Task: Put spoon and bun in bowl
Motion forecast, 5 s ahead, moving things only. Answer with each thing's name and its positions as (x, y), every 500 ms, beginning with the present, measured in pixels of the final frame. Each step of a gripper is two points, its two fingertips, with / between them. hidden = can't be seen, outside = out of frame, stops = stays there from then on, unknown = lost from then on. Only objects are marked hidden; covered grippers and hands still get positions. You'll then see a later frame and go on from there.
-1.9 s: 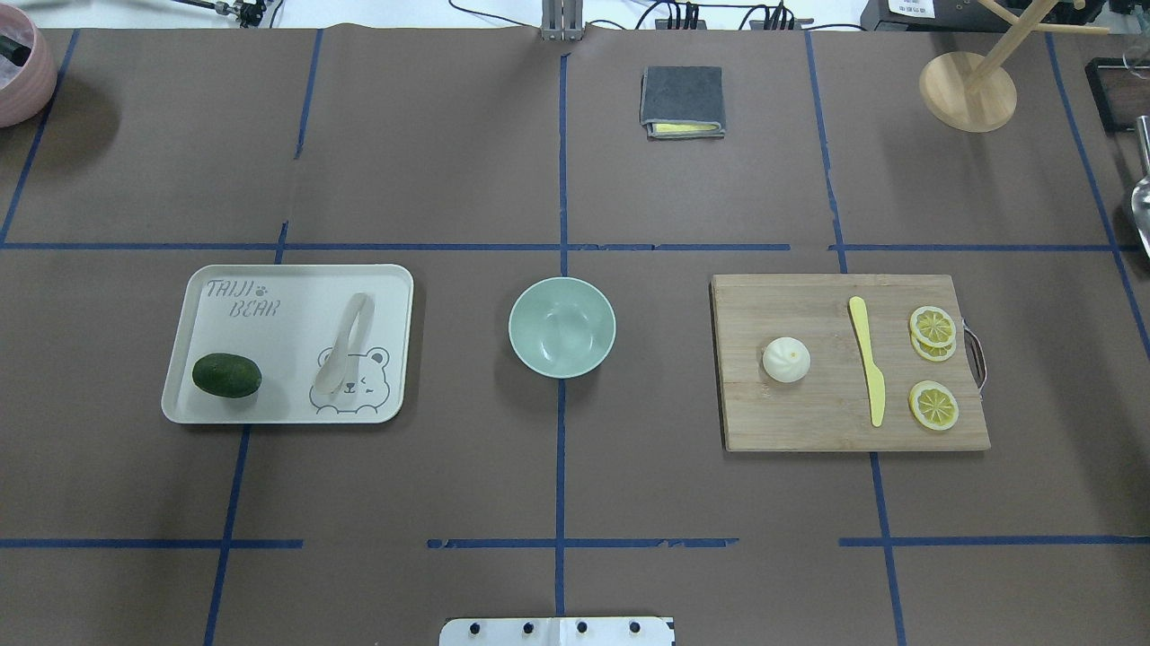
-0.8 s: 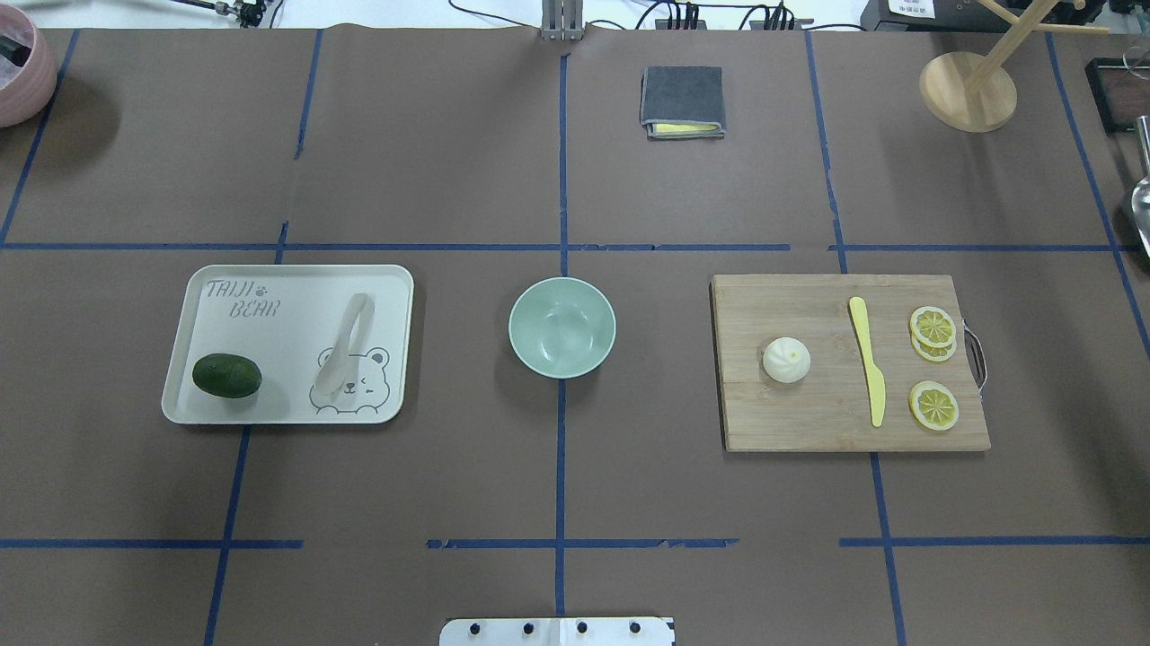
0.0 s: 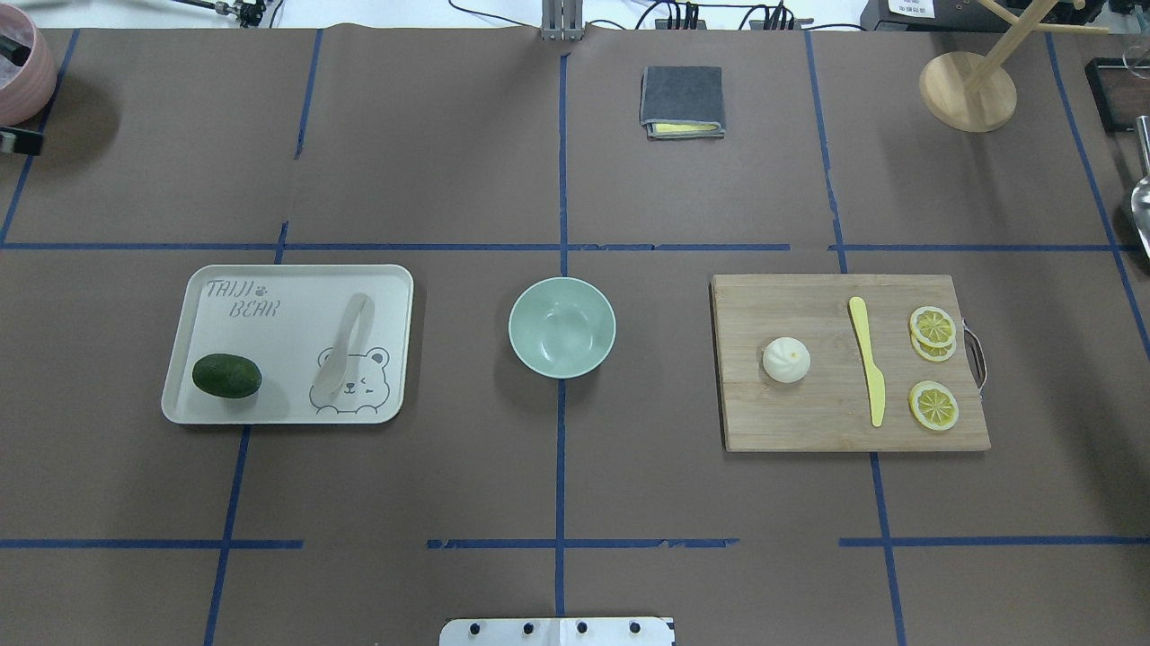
white ceramic spoon: (340, 350) (340, 350) (340, 350) (340, 350) (346, 347) (386, 326) (432, 303) (517, 289) (544, 312) stops
robot's left gripper: (5, 112)/(53, 149) (170, 192)/(221, 221) (285, 266)/(341, 279) (324, 308)/(371, 318) (343, 323)/(370, 329) (361, 321)/(372, 323) (428, 285)/(440, 283) (496, 266)/(507, 258) (538, 309)/(548, 301) (523, 321)/(559, 302) (409, 265)/(483, 265)

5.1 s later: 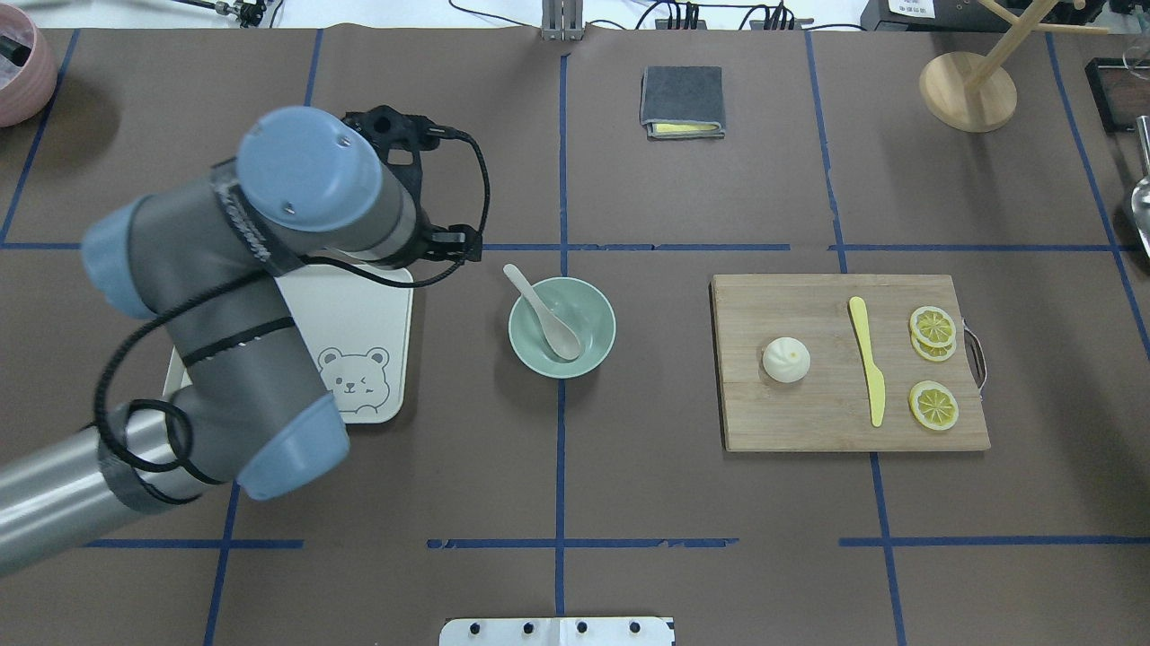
white round bun: (785, 359) (785, 359) (785, 359) (785, 359) (785, 359) (785, 359) (785, 359) (780, 356) (744, 337) (684, 325) (574, 302)
robot's left gripper: (383, 249)/(458, 253) (158, 135)/(231, 164) outside outside outside stops
robot's right gripper: outside (1099, 197)/outside (906, 219)/(980, 214) (821, 282)/(894, 277) (785, 337)/(856, 329) (771, 363)/(833, 355) (763, 363)/(821, 354) (780, 357)/(803, 353) (741, 334)/(751, 333) (622, 293)/(629, 293) (574, 296)/(583, 296)

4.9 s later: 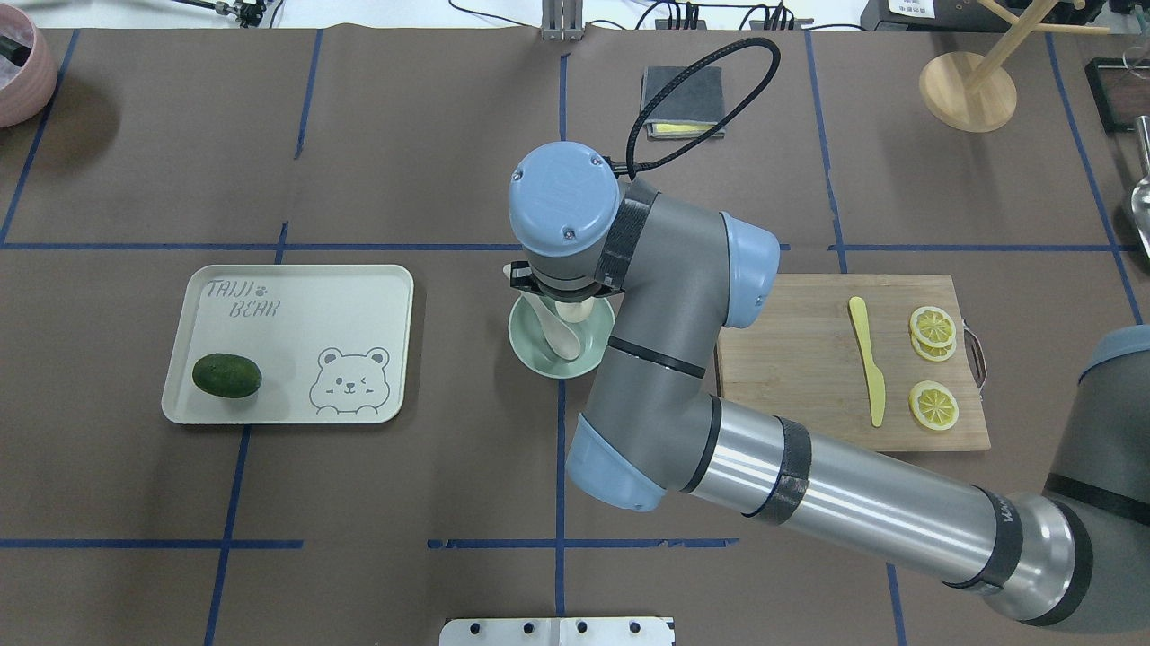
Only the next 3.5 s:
white round bun: (573, 301) (576, 309) (579, 316) stops
robot's right gripper: (576, 294)/(583, 294) (550, 295)/(603, 296) (622, 228)/(696, 221) (875, 153)/(944, 129) outside outside outside outside

